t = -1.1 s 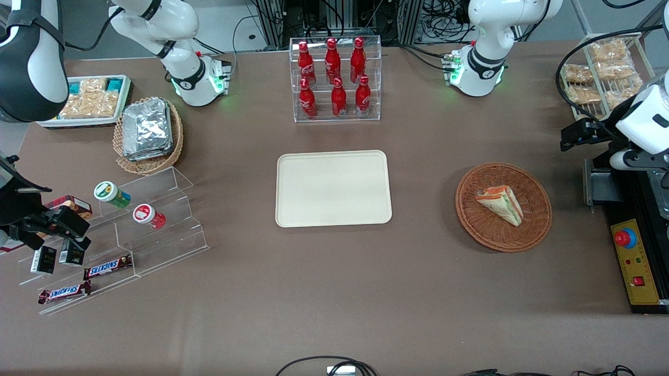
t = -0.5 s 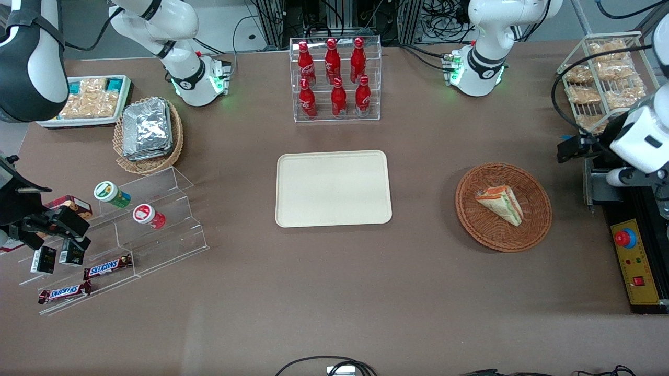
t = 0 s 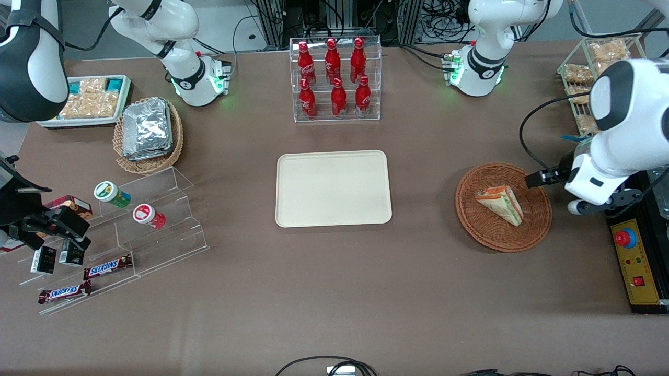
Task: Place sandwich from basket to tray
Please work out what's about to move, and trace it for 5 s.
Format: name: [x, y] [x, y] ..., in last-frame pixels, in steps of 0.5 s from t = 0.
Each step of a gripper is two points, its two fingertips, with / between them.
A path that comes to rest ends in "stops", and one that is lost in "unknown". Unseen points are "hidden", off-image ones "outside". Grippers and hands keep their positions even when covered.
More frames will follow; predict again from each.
wrapped triangular sandwich: [502, 204] [502, 204] [502, 204] [502, 204] [498, 204] [479, 204] [460, 205] [413, 192] [381, 180] [371, 178] [368, 178]
gripper: [530, 184]/[565, 176] [510, 196]/[536, 181] [499, 200]/[521, 182] [493, 205]/[512, 187] [494, 205]/[504, 195] [506, 198]/[511, 194] [462, 194]/[468, 191] [404, 174]/[410, 174] [374, 163]/[381, 163] [366, 166]/[372, 167] [362, 169]/[369, 170]

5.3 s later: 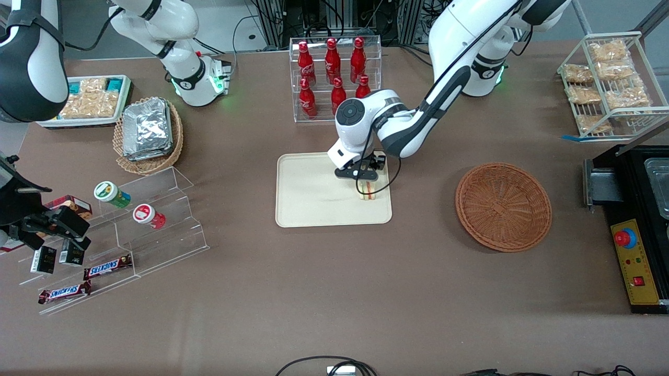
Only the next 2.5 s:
gripper: [357, 170]/[373, 171] [358, 183]/[387, 180] [410, 210]/[442, 198] [460, 207]/[495, 193] [507, 179]/[547, 171] [559, 144]/[603, 143]

